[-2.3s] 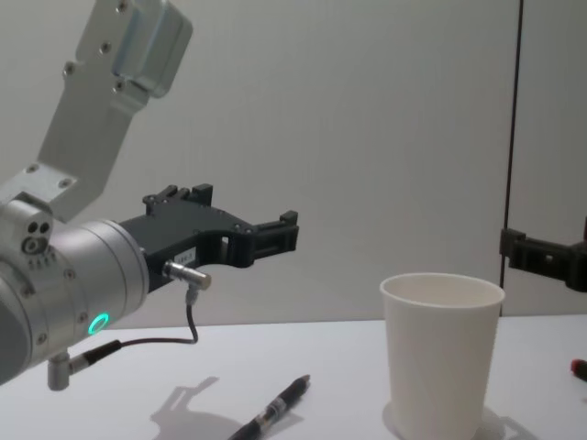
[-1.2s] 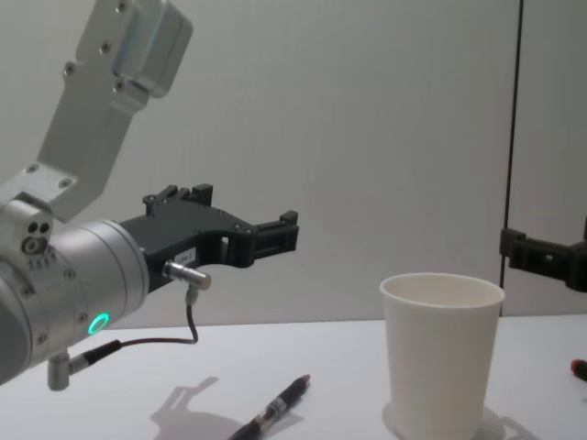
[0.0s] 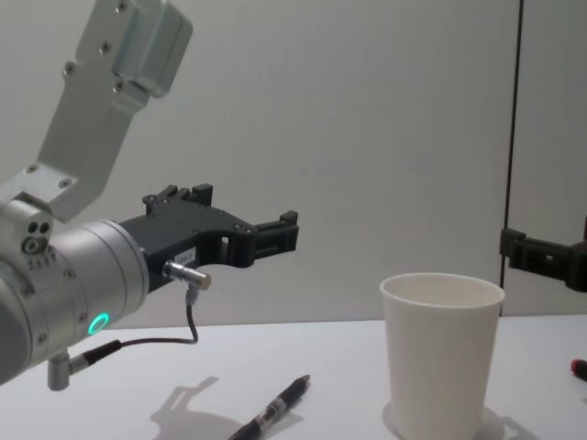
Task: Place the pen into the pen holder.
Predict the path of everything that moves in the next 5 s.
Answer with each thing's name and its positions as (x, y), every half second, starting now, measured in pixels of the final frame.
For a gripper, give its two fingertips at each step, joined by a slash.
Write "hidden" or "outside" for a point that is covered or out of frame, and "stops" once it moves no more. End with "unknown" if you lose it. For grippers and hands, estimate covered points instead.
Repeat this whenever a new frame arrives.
right gripper: (508, 242)/(585, 227) (513, 240)/(585, 226) (534, 238)/(585, 225) outside outside outside outside outside outside outside outside

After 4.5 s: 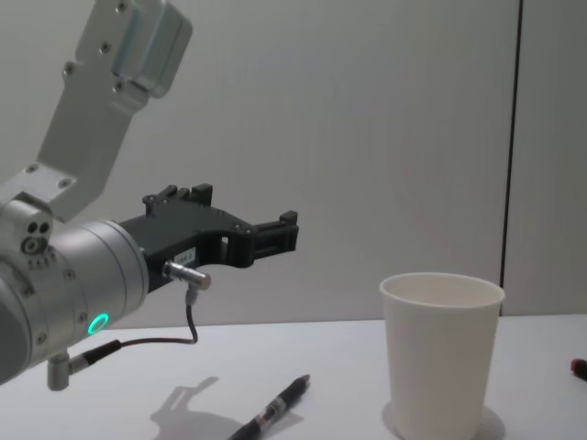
right gripper: outside outside (569, 236)/(585, 225) outside outside outside (581, 358)/(585, 337) (572, 369)/(585, 347) (558, 384)/(585, 361) (554, 389)/(585, 366) (555, 390)/(585, 369)

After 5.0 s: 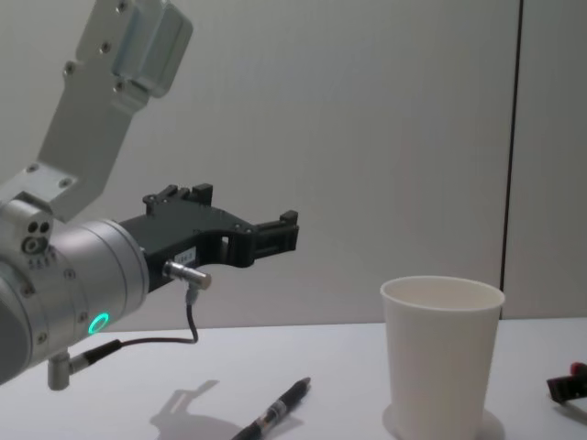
black marker with red ends: (581, 370) (579, 375) (577, 379) (576, 381) (575, 382) (576, 382) (577, 381) (577, 381) (576, 381) (567, 319) (559, 256)
right gripper: (555, 390)/(585, 369) (557, 390)/(585, 375) (560, 390)/(585, 379) (564, 389)/(585, 380) (568, 389)/(584, 381) (571, 388)/(585, 381) (575, 387)/(585, 381) (577, 387)/(585, 380) (576, 387)/(585, 380) (549, 309)/(561, 304) (522, 232)/(534, 227)

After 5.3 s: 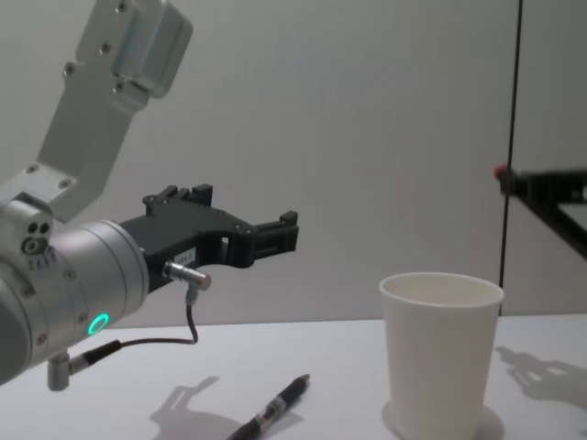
black marker with red ends: (554, 218) (519, 123) (498, 93) (491, 108) (460, 139) (438, 174) (436, 213) (433, 240) (437, 251) (460, 238) (481, 230)
white paper cup: (440, 356) (440, 356) (440, 356) (440, 356) (440, 356) (440, 356) (440, 356) (439, 355) (439, 355) (462, 359) (481, 364)
right gripper: (506, 185)/(518, 181) (475, 72)/(489, 69) (456, 33)/(471, 29) (450, 44)/(465, 39) (421, 76)/(437, 71) (399, 112)/(415, 107) (394, 152)/(410, 147) (391, 179)/(406, 174) (393, 190)/(410, 185) (410, 177)/(427, 171) (429, 168)/(446, 162)

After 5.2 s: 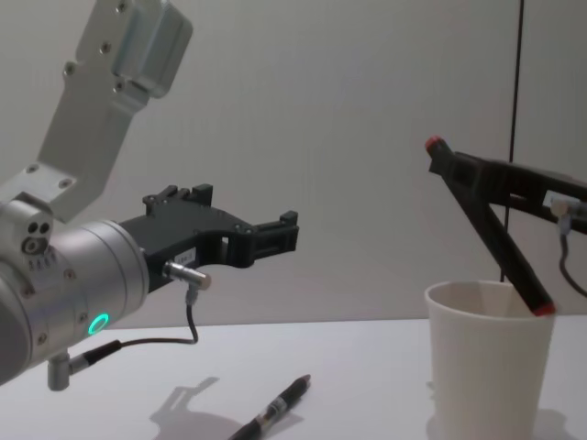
black marker with red ends: (489, 226) (494, 259) (489, 285) (497, 318) (501, 326) stops
white paper cup: (489, 366) (503, 369) (510, 369) stops
right gripper: (437, 164)/(453, 159) (443, 197)/(460, 191) (444, 216)/(472, 214) (432, 222)/(487, 225) (440, 188)/(510, 197) (516, 76)/(555, 74) outside outside outside outside outside

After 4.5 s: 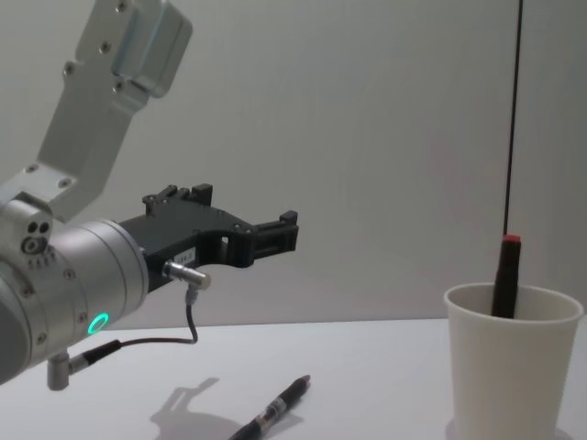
left gripper: (204, 193)/(290, 222) (204, 193)/(290, 222) (209, 198)/(293, 225) (215, 203)/(297, 229) (221, 236)/(297, 256) (223, 263)/(295, 281) (239, 281)/(310, 299) (254, 280)/(327, 297) (260, 298)/(333, 316) (253, 340)/(331, 369) (247, 382)/(329, 423)

